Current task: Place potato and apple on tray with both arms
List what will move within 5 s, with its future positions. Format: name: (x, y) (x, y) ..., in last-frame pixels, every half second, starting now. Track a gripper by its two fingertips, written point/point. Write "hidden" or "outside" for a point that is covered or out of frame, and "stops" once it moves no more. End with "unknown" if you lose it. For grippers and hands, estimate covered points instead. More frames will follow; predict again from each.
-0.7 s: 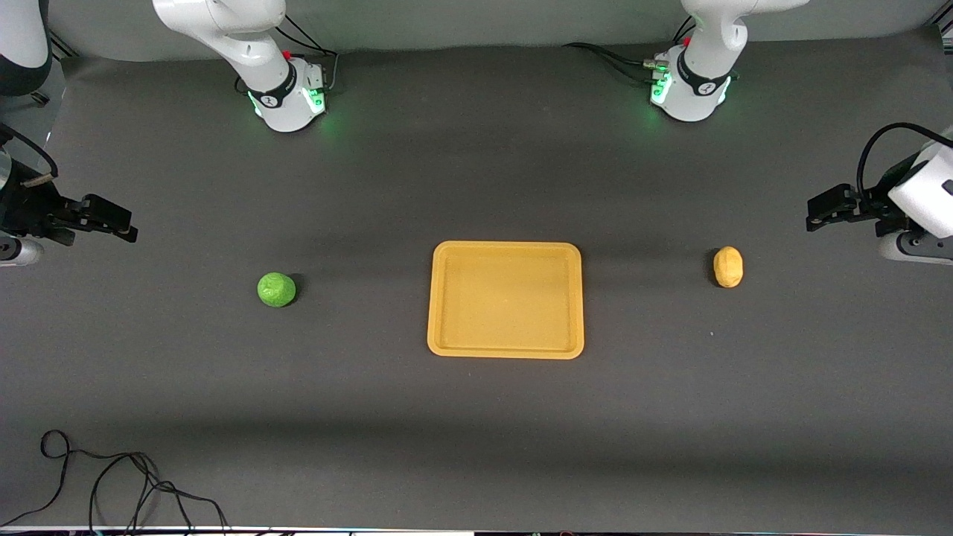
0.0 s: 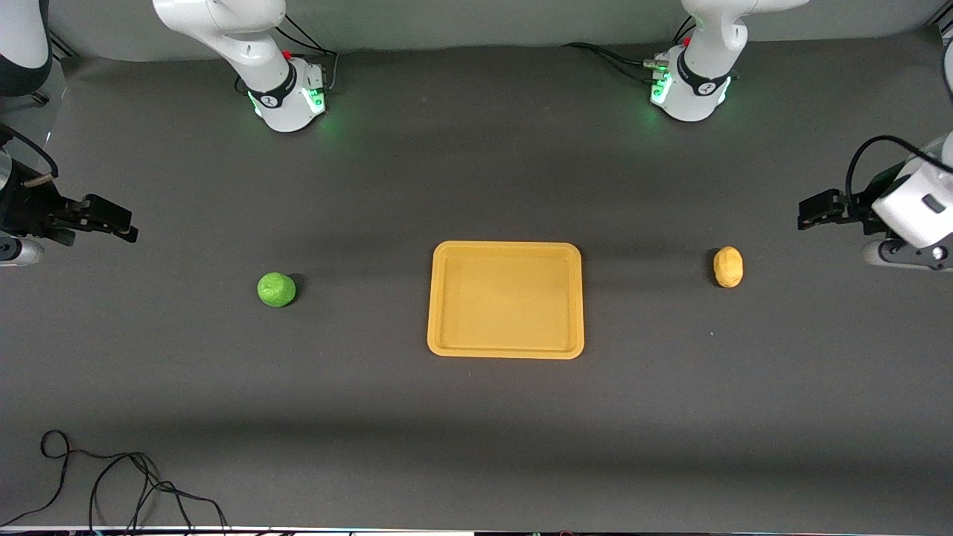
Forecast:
yellow potato: (728, 266) (728, 266) (728, 266) (728, 266) (729, 270) (696, 280) (573, 287) (563, 291) stops
robot's left gripper: (803, 224)/(864, 229) (764, 256)/(816, 259) (730, 259)/(771, 261) (718, 268)/(755, 269) (718, 272)/(743, 272) (696, 294)/(721, 291) (559, 295)/(584, 292) (539, 291)/(563, 290) (551, 295)/(574, 295) (543, 304)/(584, 304) (630, 313)/(682, 309)
robot's right gripper: (75, 240)/(133, 237) (76, 240)/(134, 237) (77, 241)/(135, 239) (78, 242)/(135, 239) (87, 242)/(144, 238) (131, 241)/(187, 232) (148, 238)/(200, 230) (209, 277)/(252, 271) (244, 297)/(282, 293) (254, 298)/(291, 295) (255, 295)/(282, 293)

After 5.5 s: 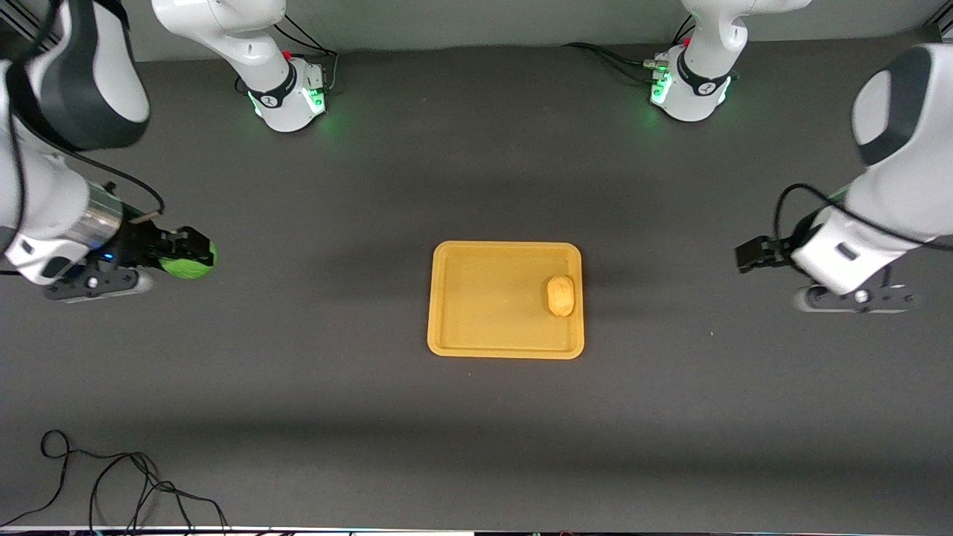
green apple: (189, 255) (317, 242) hidden hidden (504, 300) stops
robot's left gripper: (743, 268)/(802, 268) (799, 251)/(857, 252) (789, 230)/(848, 233) (790, 216)/(848, 220) (795, 227)/(856, 229) (804, 230)/(866, 233) (807, 225)/(870, 228) (802, 221)/(865, 224) (798, 220)/(860, 224) stops
robot's right gripper: (174, 267)/(211, 262) (274, 257)/(314, 256) (452, 227)/(489, 232) (486, 272)/(518, 277) (484, 305)/(513, 310) (483, 309)/(514, 314) (473, 286)/(517, 296) (389, 241)/(443, 254) (213, 234)/(273, 240) (86, 227)/(147, 228) (64, 228)/(124, 229)

